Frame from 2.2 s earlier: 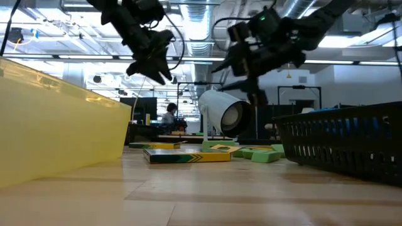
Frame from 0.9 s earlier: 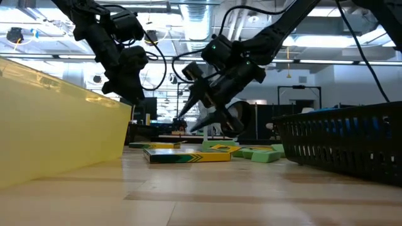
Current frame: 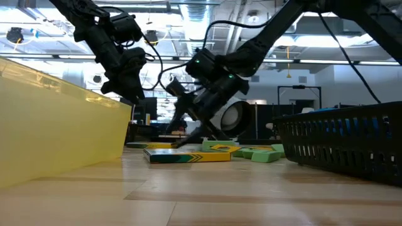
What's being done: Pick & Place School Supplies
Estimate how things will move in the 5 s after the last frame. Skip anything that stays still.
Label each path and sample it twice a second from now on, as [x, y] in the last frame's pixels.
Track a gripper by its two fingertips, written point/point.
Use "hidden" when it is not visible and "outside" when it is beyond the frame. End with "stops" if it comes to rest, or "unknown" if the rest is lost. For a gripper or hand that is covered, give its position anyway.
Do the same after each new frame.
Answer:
yellow and green crayon box: [151, 145] [140, 142] [141, 131] [153, 108] [135, 68] [97, 34] [58, 30] [14, 18] [8, 36] hidden hidden
robot's left gripper: [139, 104]/[144, 99] [139, 102]/[143, 97] [139, 102]/[143, 97] [139, 102]/[144, 97] [141, 100]/[146, 96] [144, 98]/[149, 94] [151, 93]/[156, 88] [152, 92]/[157, 87] [152, 92]/[157, 86] [152, 92]/[157, 86] [156, 89]/[160, 83]
robot's right gripper: [164, 134]/[175, 146] [165, 136]/[165, 137] [159, 116]/[159, 116] [159, 79]/[159, 79] [150, 41]/[150, 41] outside outside outside outside outside [210, 0]/[212, 15]

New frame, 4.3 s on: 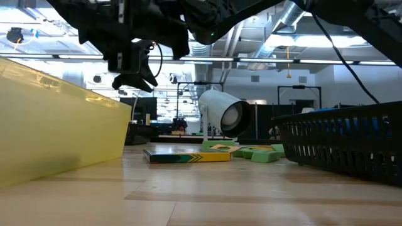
yellow and green crayon box: [252, 149] [252, 149] [252, 149] [252, 149] [252, 149] [252, 149] [242, 150] [238, 150] stops
robot's left gripper: [152, 92]/[157, 86] [153, 91]/[157, 86] [159, 85]/[163, 78] [161, 83]/[164, 75] stops
robot's right gripper: outside outside [271, 40]/[275, 48] [314, 101]/[325, 110] [309, 128]/[320, 137] [292, 142]/[303, 154] [280, 143]/[288, 152] [279, 144]/[279, 144] [286, 144]/[295, 155] [290, 147]/[301, 160] [288, 146]/[297, 156]

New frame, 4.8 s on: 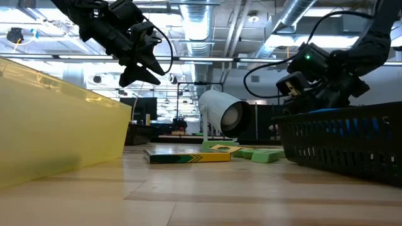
robot's right gripper: [290, 146]/[299, 157] [285, 143]/[294, 154] [237, 37]/[237, 48] outside [221, 43]/[224, 56] [269, 38]/[269, 49] outside/[314, 6] [316, 75]/[320, 81] [314, 113]/[318, 119] [302, 130]/[306, 137] [284, 143]/[288, 154]

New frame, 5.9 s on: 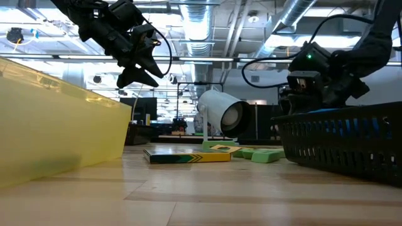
yellow and green crayon box: [237, 150] [237, 150] [237, 150] [237, 150] [237, 150] [225, 149] stops
green Ticonderoga eraser: [219, 145] [219, 145] [219, 145] [219, 145] [219, 145] [198, 146] [194, 146] stops
robot's left gripper: [159, 86]/[163, 78] [159, 86]/[163, 78] [159, 85]/[163, 77] [159, 85]/[163, 77] [159, 85]/[163, 77] [159, 84]/[163, 76] [158, 87]/[163, 79] [180, 96]/[177, 88] [220, 109]/[215, 100] [224, 141]/[217, 132] [229, 136]/[223, 129]
robot's right gripper: [293, 144]/[300, 161] [279, 137]/[287, 154] [270, 134]/[276, 146] [280, 142]/[285, 152] [279, 136]/[285, 151] [244, 136]/[249, 149] [232, 103]/[236, 116] [229, 47]/[230, 59] [234, 36]/[233, 49] [240, 31]/[238, 44] [243, 26]/[240, 40]

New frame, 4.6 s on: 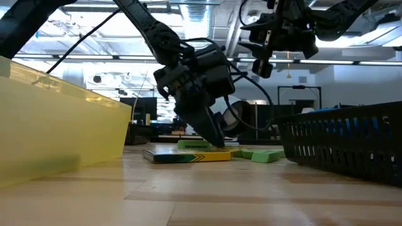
yellow and green crayon box: [188, 155] [188, 155] [187, 155] [187, 156] [185, 157] [199, 147] [224, 117] [218, 72] [145, 38] [28, 22] hidden
robot's left gripper: [223, 146]/[217, 139] [223, 137]/[216, 129] [221, 142]/[214, 135] [216, 150]/[208, 142] [211, 153]/[208, 151] [229, 116]/[229, 116] [233, 80]/[233, 80] [220, 37]/[220, 37] [168, 6]/[168, 6] outside outside
robot's right gripper: [241, 29]/[238, 42] [244, 26]/[241, 39] [244, 25]/[241, 38] [244, 25]/[241, 38] [244, 22]/[241, 35] [243, 18]/[239, 30] outside/[236, 10] outside outside outside outside

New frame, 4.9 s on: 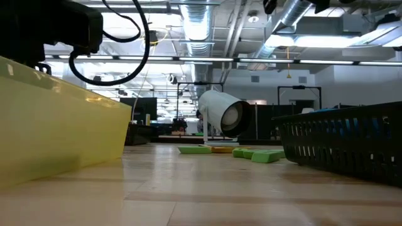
yellow and green crayon box: [223, 149] [223, 149] [223, 149] [223, 149] [223, 149] [223, 149] [223, 149] [223, 148] [221, 131] [218, 110] [216, 97]
robot's left gripper: outside [27, 60]/[17, 13] [154, 80]/[156, 66] [216, 87]/[215, 89] [229, 117]/[230, 123] [224, 141]/[227, 150] [223, 144]/[227, 152] [219, 145]/[223, 152] [222, 149]/[222, 149] [227, 105]/[227, 105] [193, 56]/[193, 56]

